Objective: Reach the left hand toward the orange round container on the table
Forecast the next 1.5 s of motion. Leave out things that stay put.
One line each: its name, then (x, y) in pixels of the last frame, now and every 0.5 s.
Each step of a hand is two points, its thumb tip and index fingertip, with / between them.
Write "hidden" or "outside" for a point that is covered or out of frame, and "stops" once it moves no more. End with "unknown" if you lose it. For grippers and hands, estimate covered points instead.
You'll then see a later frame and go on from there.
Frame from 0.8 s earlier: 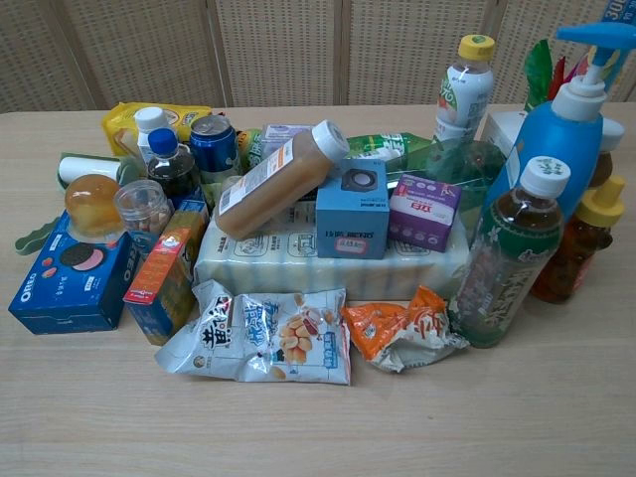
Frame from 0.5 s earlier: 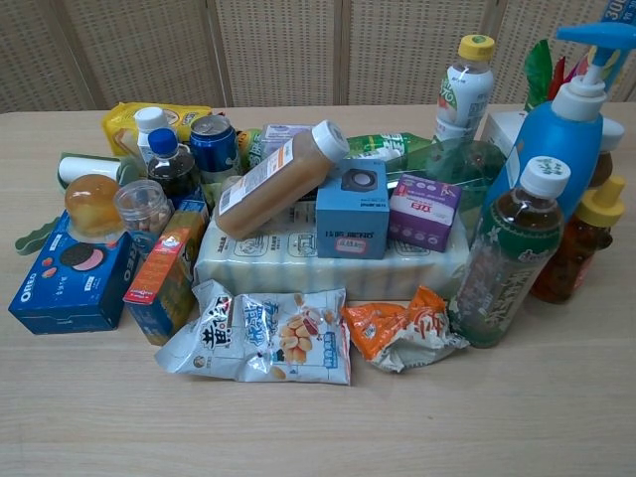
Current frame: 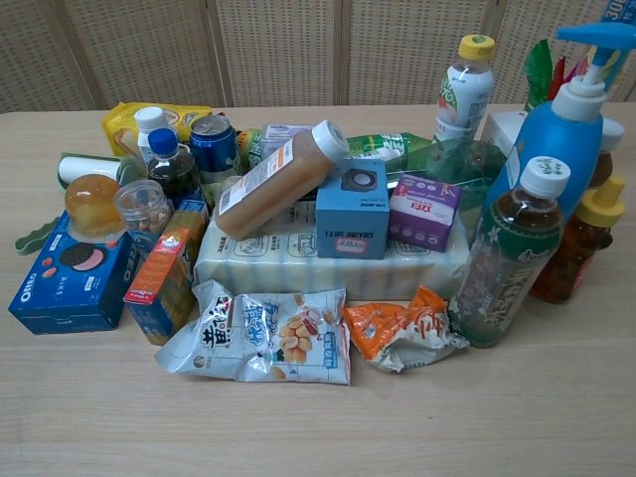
left robot hand: outside (48, 222)/(73, 142) (69, 232)/(107, 165) (74, 232)/(113, 178)

